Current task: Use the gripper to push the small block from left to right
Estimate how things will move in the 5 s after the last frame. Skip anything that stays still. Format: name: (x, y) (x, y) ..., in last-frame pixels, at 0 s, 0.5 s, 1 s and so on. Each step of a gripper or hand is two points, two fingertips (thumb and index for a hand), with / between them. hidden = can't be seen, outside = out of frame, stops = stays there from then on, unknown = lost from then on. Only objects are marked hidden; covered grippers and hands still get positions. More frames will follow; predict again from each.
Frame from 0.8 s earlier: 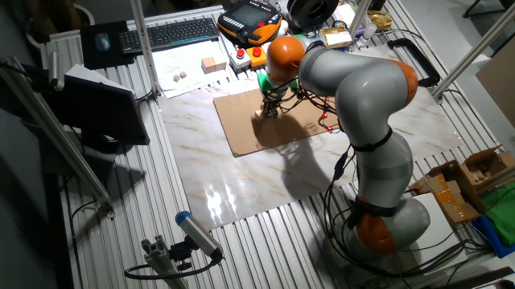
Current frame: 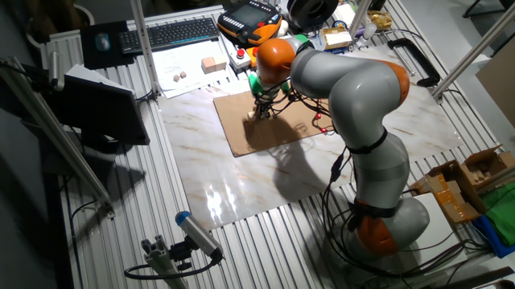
light wooden cube: (251, 116) (248, 116) (245, 117) (243, 118) (242, 119) (240, 119) stops
robot gripper: (261, 112)/(264, 118) (257, 113)/(261, 119) (255, 114)/(258, 120) (253, 115)/(256, 120) (251, 115)/(255, 121) (250, 116)/(253, 121) (249, 116)/(252, 122) (247, 117)/(250, 123) (247, 117)/(250, 123) (249, 115)/(253, 121) (248, 114)/(255, 122)

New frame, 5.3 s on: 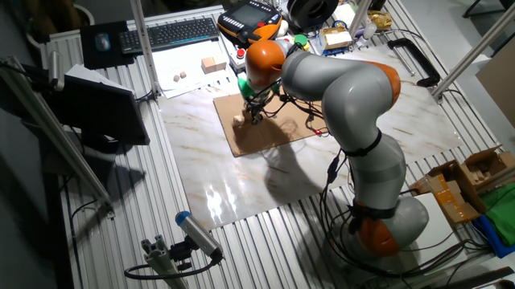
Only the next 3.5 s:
robot gripper: (248, 113)/(256, 123) (253, 107)/(261, 117) (258, 100)/(267, 110) (267, 96)/(275, 103) (272, 97)/(280, 102) (275, 97)/(282, 101) stops
human hand: outside outside outside outside (192, 4)/(188, 10) (197, 8)/(193, 16) (201, 12)/(198, 22) (204, 14)/(201, 26)

